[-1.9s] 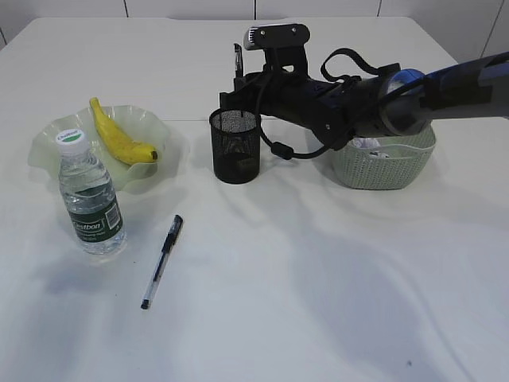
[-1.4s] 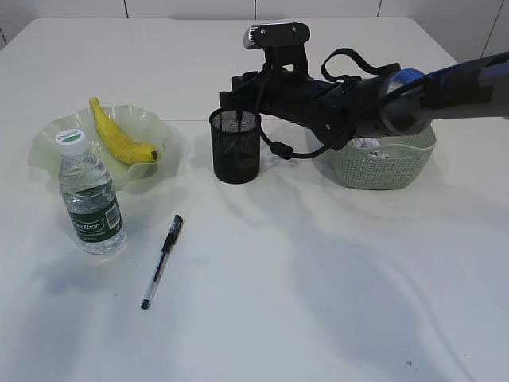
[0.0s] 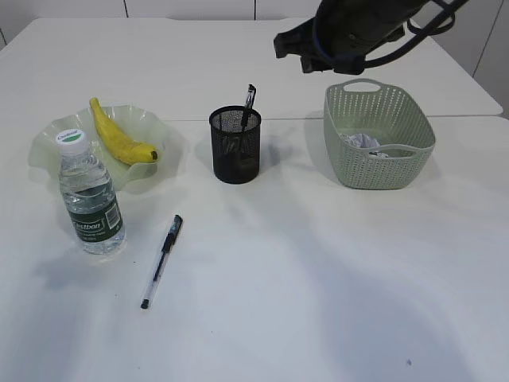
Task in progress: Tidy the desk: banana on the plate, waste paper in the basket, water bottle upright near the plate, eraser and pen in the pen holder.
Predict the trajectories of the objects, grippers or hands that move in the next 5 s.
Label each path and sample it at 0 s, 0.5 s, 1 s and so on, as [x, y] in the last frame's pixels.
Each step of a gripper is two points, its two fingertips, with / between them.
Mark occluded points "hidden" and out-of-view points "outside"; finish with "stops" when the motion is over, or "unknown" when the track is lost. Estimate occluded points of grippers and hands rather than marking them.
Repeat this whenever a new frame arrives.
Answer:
robot's left gripper: outside outside outside outside/[27, 206] [75, 179]/[113, 184] [136, 192]/[170, 198] [164, 202]/[191, 206] [170, 226]/[196, 228] [171, 234]/[197, 236] [171, 231]/[196, 234] [164, 245]/[191, 246]
robot's right gripper: [308, 66]/[320, 64] [337, 152]/[349, 147] [357, 233]/[379, 224] [373, 245]/[397, 236] [380, 242]/[404, 233] [377, 242]/[402, 233] [377, 242]/[401, 234] [374, 239]/[399, 231] stops

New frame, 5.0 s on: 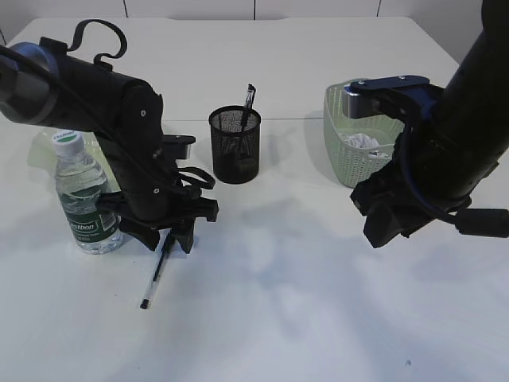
black and clear pen: [162, 261] [162, 261] [162, 261] [162, 261] [162, 261] [162, 261] [162, 262] [162, 262] [166, 249] [175, 210] [196, 146]
robot's left gripper: [165, 246]/[192, 247] [167, 249]/[194, 249] [162, 245]/[190, 246] [164, 249]/[191, 250] [164, 254]/[190, 255] [163, 256]/[190, 258] [166, 260]/[173, 260] [168, 260]/[171, 260] [172, 247]/[174, 247] [181, 208]/[183, 208] [201, 142]/[204, 142]

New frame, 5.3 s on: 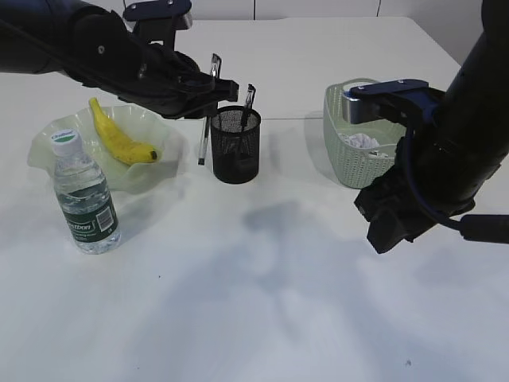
black and clear pen: [208, 109] [217, 93] [227, 76] [234, 65] [236, 75] [237, 85] [235, 90] [234, 94] [235, 111] [237, 131] [237, 132]
robot's left gripper: [213, 107]/[216, 107] [236, 54]/[239, 54] [245, 66]/[248, 66] [239, 64]/[241, 64] [241, 76]/[243, 76] [244, 84]/[246, 84] [240, 88]/[242, 89] [239, 96]/[241, 96] [237, 95]/[243, 96] [234, 93]/[247, 95] [231, 85]/[244, 87]
robot's right gripper: [378, 244]/[401, 234] [380, 248]/[404, 238] [380, 248]/[404, 239] [381, 248]/[404, 239] [381, 249]/[405, 239] [383, 251]/[407, 242] [383, 252]/[407, 242] stops

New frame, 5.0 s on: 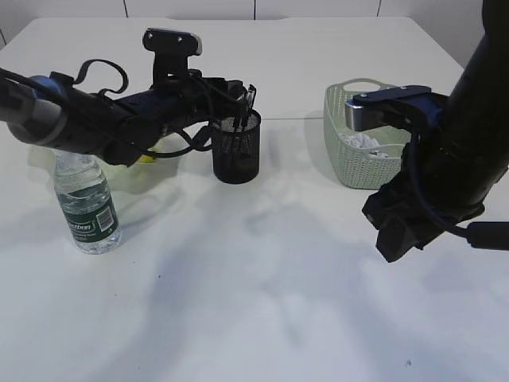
robot's left gripper: [231, 85]/[244, 87] [216, 65]/[231, 67] [172, 54]/[188, 56] [68, 54]/[103, 52] outside/[8, 89] outside outside outside stops
robot's right gripper: [387, 253]/[411, 242] [384, 248]/[408, 238] [361, 204]/[394, 191] [381, 160]/[415, 152] [447, 136]/[484, 136] [465, 131]/[504, 131] [487, 164]/outside outside outside outside outside

